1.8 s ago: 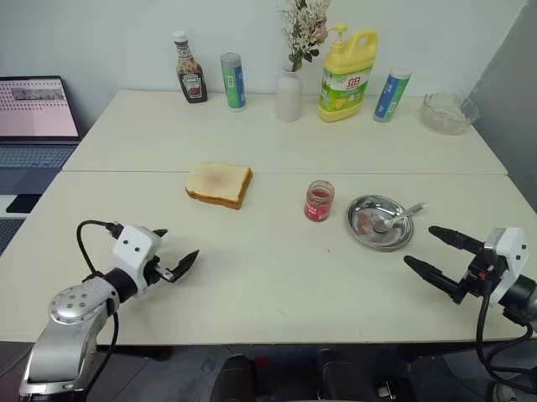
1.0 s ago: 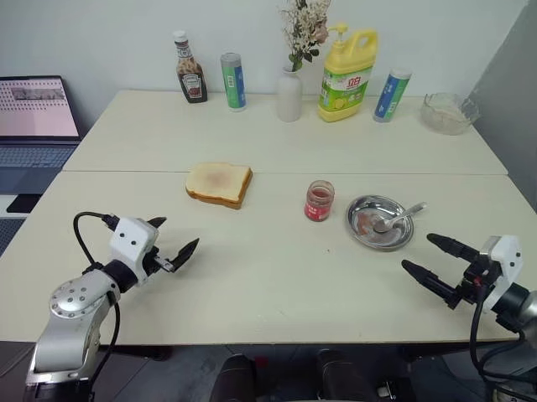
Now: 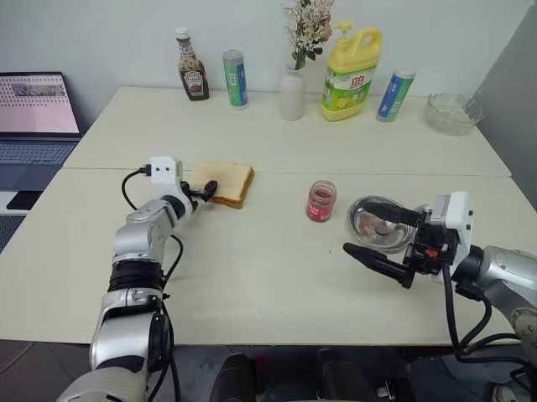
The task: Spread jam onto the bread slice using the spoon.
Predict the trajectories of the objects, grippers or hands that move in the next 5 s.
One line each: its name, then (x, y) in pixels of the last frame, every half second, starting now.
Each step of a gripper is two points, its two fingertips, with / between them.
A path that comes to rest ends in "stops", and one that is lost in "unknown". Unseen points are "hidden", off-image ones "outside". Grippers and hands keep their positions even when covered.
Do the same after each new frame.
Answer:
white bread slice: (218, 181) (220, 182) (224, 188) (271, 252) (294, 264) (293, 252) (283, 253) stops
left gripper: (185, 183)/(215, 182) (197, 184)/(213, 182) (206, 191)/(211, 188) (256, 241)/(260, 241) (279, 248)/(284, 251) (276, 237)/(281, 241) (260, 236)/(269, 246) (245, 221)/(263, 243) (247, 208)/(263, 242) (279, 208)/(289, 253) (312, 213)/(317, 264)
right gripper: (343, 245)/(362, 204) (340, 250)/(356, 207) (338, 256)/(352, 211) (359, 294)/(367, 247) (364, 305)/(372, 258) (358, 303)/(368, 256) (351, 307)/(358, 258) (347, 306)/(354, 256) (367, 264)/(385, 231) (396, 226)/(411, 213) (409, 211)/(412, 207)

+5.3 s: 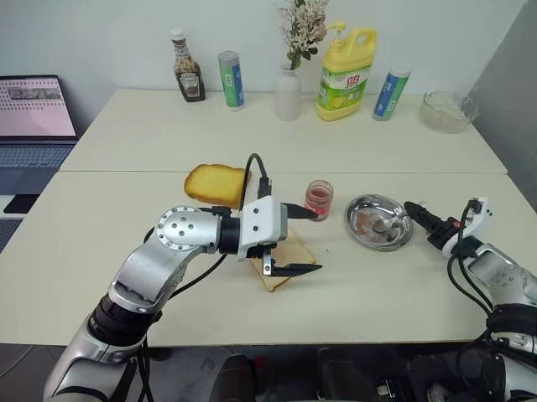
metal spoon: (397, 219) (397, 215) (397, 195) (358, 169) (330, 168) (324, 182) (326, 183) (329, 179) (331, 176) (329, 174) (327, 173)
left gripper: (319, 215)/(322, 266) (311, 214)/(316, 263) (280, 207)/(294, 246) (258, 201)/(279, 234) (261, 202)/(283, 234) (266, 202)/(288, 234) stops
right gripper: (404, 205)/(407, 202) (406, 198)/(408, 194) (407, 173)/(409, 170) (361, 147)/(364, 144) (327, 150)/(330, 146) (319, 166)/(322, 162) (322, 168)/(326, 164) (329, 162)/(333, 158) (335, 157)/(338, 154) (331, 155)/(334, 151) (327, 153)/(330, 149)

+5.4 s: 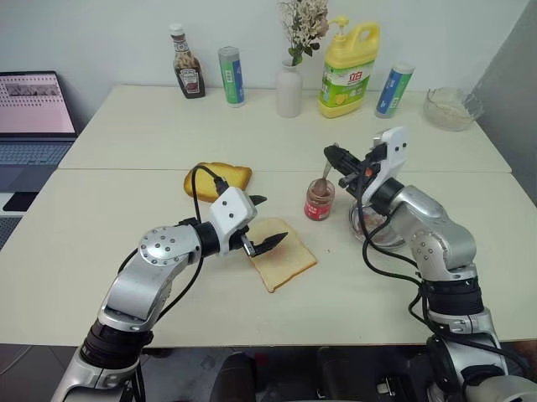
metal spoon: (326, 172) (322, 180) (318, 189) (323, 187) (325, 186) (327, 183) (330, 180) (329, 179) (331, 177) (335, 176) (338, 172)
right gripper: (324, 151)/(327, 147) (316, 163)/(320, 158) (311, 174)/(315, 170) (320, 172)/(323, 168) (323, 170)/(327, 167) (328, 167)/(331, 163) (334, 163)/(338, 160) (336, 161)/(339, 158) (339, 160)/(343, 157) (344, 158)/(348, 155) (352, 151)/(355, 147)

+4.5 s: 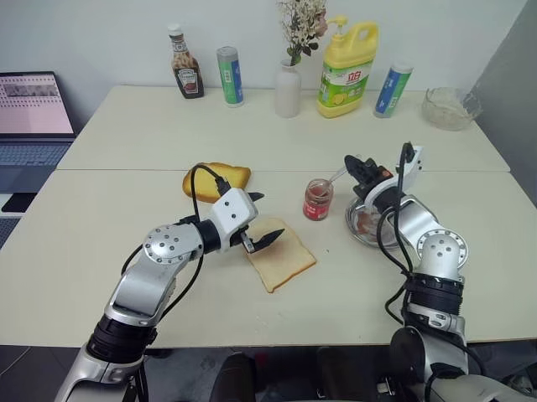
metal spoon: (335, 176) (338, 172) (341, 169) (319, 165) (285, 198) (277, 218) (274, 228) (287, 224) (284, 232) (285, 239) (287, 245)
left gripper: (264, 195)/(285, 229) (263, 194)/(284, 227) (259, 189)/(281, 222) (237, 206)/(259, 238) (217, 232)/(237, 266) (223, 234)/(243, 269) (231, 233)/(249, 270) (230, 229)/(248, 266) (224, 235)/(241, 272) (219, 243)/(235, 281) (215, 247)/(230, 285)
right gripper: (344, 158)/(348, 155) (352, 151)/(355, 147) (357, 151)/(361, 147) (332, 142)/(336, 138) (287, 171)/(291, 167) (272, 197)/(275, 192) (267, 210)/(270, 204) (288, 199)/(291, 195) (289, 208)/(292, 204) (293, 216)/(296, 213) (297, 224)/(300, 221)

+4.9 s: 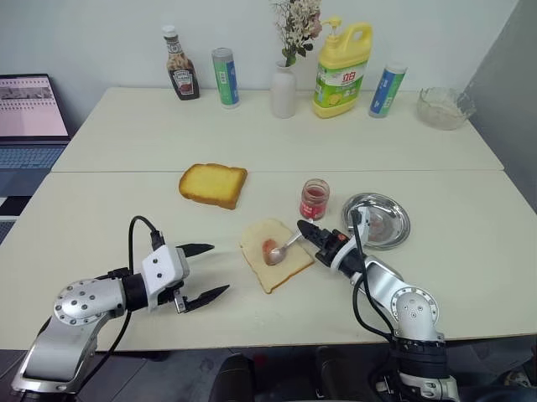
metal spoon: (287, 245) (288, 249) (289, 254) (291, 238) (297, 248) (304, 233) (329, 222) (362, 220) (396, 217) (399, 223) (397, 224)
left gripper: (215, 246)/(230, 285) (213, 248)/(228, 288) (212, 250)/(226, 290) (213, 249)/(227, 290) (217, 248)/(231, 288) (222, 239)/(237, 279) (247, 228)/(262, 269) (283, 217)/(296, 259) (319, 205)/(331, 249) stops
right gripper: (297, 224)/(300, 220) (297, 227)/(300, 224) (298, 231)/(300, 227) (302, 218)/(305, 215) (305, 226)/(308, 223) (313, 209)/(316, 206) (340, 199)/(344, 195) (374, 199)/(378, 195) (409, 199)/(413, 195) (395, 209)/(423, 212) (399, 201)/(435, 197)

